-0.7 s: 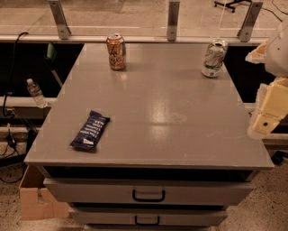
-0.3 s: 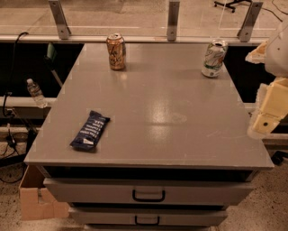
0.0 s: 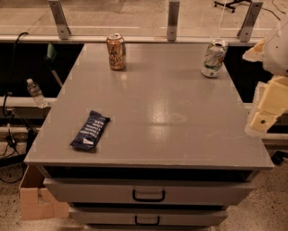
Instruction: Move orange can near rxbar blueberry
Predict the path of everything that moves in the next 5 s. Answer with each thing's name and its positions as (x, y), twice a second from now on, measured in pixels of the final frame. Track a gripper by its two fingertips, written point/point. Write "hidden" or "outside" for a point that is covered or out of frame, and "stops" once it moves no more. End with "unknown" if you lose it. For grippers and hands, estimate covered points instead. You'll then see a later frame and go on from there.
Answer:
orange soda can: (117, 52) (117, 52) (117, 52) (117, 52) (117, 52) (117, 52) (117, 52) (117, 52) (117, 52) (117, 51) (117, 46)
robot gripper: (251, 133)/(244, 57) (205, 104)/(205, 37) (177, 84)/(181, 22) (160, 74)/(166, 14) (148, 73)/(158, 16) (124, 70)/(139, 27) (110, 63)/(126, 32) (102, 57)/(117, 35) (98, 56)/(109, 39) (106, 53)/(110, 44) (106, 48)/(110, 39)

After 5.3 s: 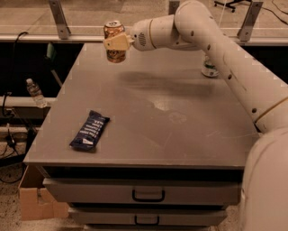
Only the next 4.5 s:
orange soda can: (115, 42) (112, 45) (108, 48) (105, 61) (106, 76) (107, 89) (104, 97) (104, 97) (106, 97) (104, 97)
robot gripper: (104, 44)/(108, 36) (101, 48)/(105, 39) (98, 51)/(102, 42) (95, 65)/(99, 54) (95, 81)/(99, 69) (96, 94)/(100, 82) (94, 104)/(98, 90) (97, 115)/(103, 87) (103, 117)/(114, 83) (124, 100)/(145, 63)

